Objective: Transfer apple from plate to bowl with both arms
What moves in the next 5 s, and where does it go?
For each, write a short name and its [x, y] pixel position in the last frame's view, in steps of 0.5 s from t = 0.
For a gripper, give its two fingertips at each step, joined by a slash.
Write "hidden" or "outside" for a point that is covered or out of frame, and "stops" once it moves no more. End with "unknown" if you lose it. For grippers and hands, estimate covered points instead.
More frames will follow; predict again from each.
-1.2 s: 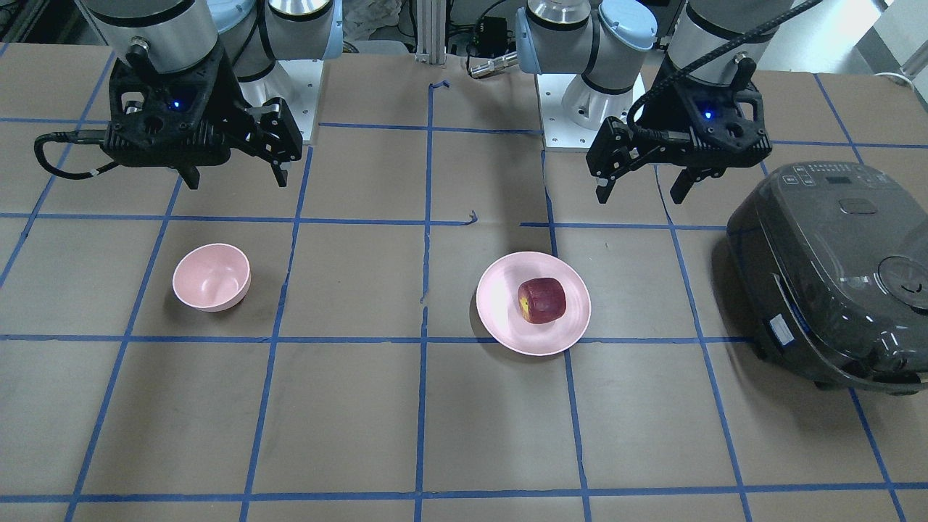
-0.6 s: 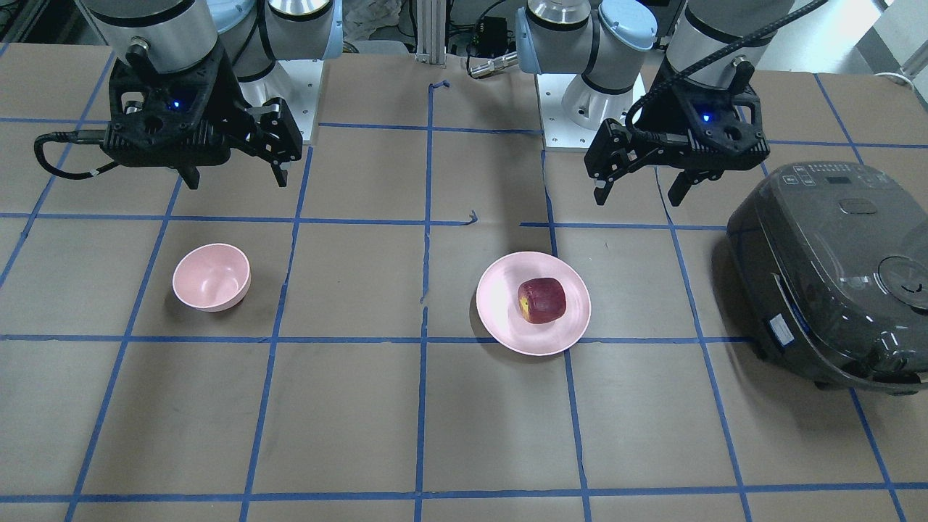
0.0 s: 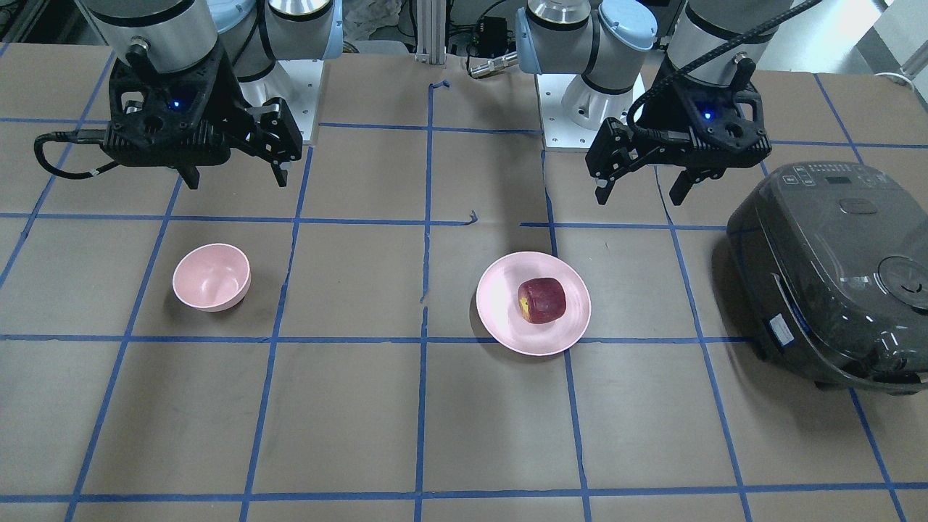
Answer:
dark red apple: [542, 300] [542, 300] [542, 300] [542, 300] [542, 300] [542, 300] [542, 300] [539, 299] [483, 283] [451, 275] [424, 268]
robot's left gripper: [672, 200]/[605, 198] [672, 201]/[605, 200] [667, 206]/[601, 205] [643, 221]/[580, 220] [590, 266]/[537, 271] [567, 285]/[520, 295] [560, 300]/[517, 308] [555, 297]/[519, 302] [494, 278]/[454, 278] [451, 265]/[412, 265] [442, 266]/[404, 265]
robot's right gripper: [280, 179]/[200, 181] [280, 178]/[200, 181] [280, 179]/[200, 181] [279, 178]/[199, 181] [277, 178]/[196, 180] [271, 180]/[190, 182] [263, 182]/[182, 182] [227, 191]/[147, 187] [165, 255]/[94, 250] [188, 287]/[138, 287] [197, 280]/[188, 280]

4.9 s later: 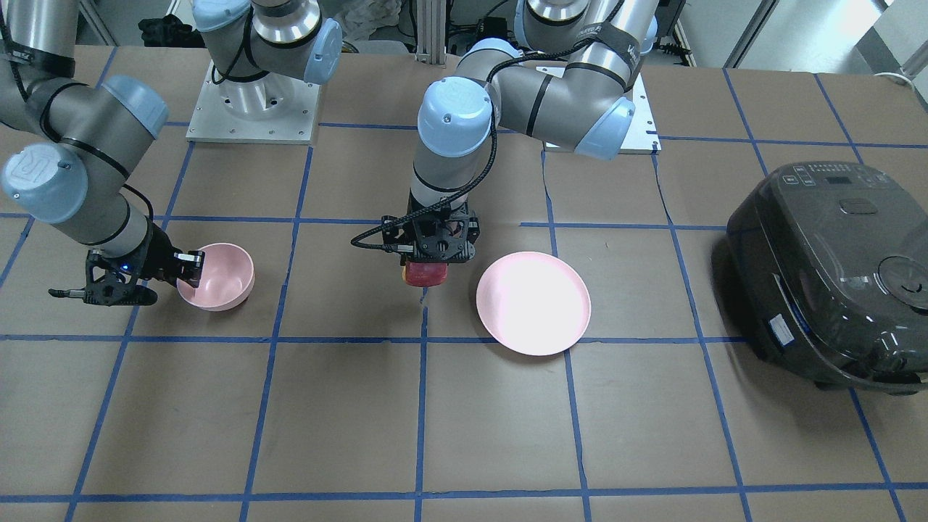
dark red apple: [423, 268] [425, 267] [426, 267] [426, 268] [425, 270] [399, 269] [371, 268] [345, 267] [343, 275] [341, 283] [341, 283]
small pink bowl: [216, 277] [259, 283] [298, 286] [321, 282] [344, 277] stops
robot's left gripper: [442, 266]/[404, 265] [442, 266]/[403, 264] [447, 266]/[407, 264] [453, 267]/[413, 265] [443, 268]/[403, 267] [398, 258]/[359, 255] [369, 262]/[330, 259] [363, 268]/[325, 265] [369, 266]/[316, 261] [395, 263]/[340, 257] [511, 251]/[451, 249]
robot's right gripper: [201, 282]/[181, 282] [203, 283]/[201, 283] [283, 283]/[281, 283] [316, 276]/[314, 276] [303, 278]/[268, 278] [250, 217]/[179, 212] [231, 198]/[152, 193] stops

